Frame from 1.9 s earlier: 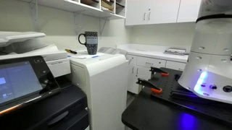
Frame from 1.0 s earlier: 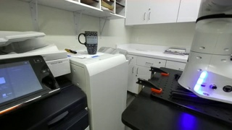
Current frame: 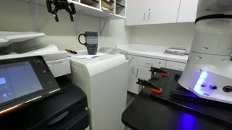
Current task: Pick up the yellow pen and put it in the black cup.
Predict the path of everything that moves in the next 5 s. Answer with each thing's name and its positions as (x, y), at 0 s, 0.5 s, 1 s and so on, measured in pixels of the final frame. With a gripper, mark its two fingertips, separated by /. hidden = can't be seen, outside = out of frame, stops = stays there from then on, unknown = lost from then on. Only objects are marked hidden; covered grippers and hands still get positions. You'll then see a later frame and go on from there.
gripper: (71, 21)/(58, 21) (74, 26)/(61, 26) (77, 37)/(66, 37) (80, 45)/(69, 46) (80, 51)/(71, 53) (80, 50)/(70, 52) (78, 51)/(69, 53) (75, 51)/(70, 52) (75, 49)/(74, 50) (78, 50)/(73, 51) (79, 51)/(72, 52)

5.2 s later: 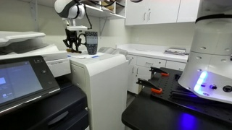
yellow pen: (74, 51) (73, 49) (69, 41) (67, 28) (72, 19) (79, 8) (75, 2) (76, 1) (78, 4) (79, 8) (82, 10)
gripper: (78, 51)/(73, 52) (76, 51)/(74, 52) (70, 41)/(68, 41) (68, 30)/(65, 30) (72, 21)/(69, 20) (81, 10)/(77, 8) outside outside outside (77, 4)/(75, 3) (81, 7)/(79, 6)

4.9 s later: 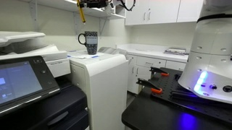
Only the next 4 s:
yellow pen: (81, 10) (85, 12) (88, 13) (88, 13) (90, 14) (92, 15) (91, 18) (91, 21) (92, 33)
gripper: (80, 7)/(78, 6) (84, 10)/(82, 10) (88, 13)/(86, 12) (87, 13)/(86, 12) (91, 14)/(89, 14) (92, 15)/(91, 15) (90, 18)/(90, 18) (90, 21)/(90, 22) (91, 20)/(89, 21)

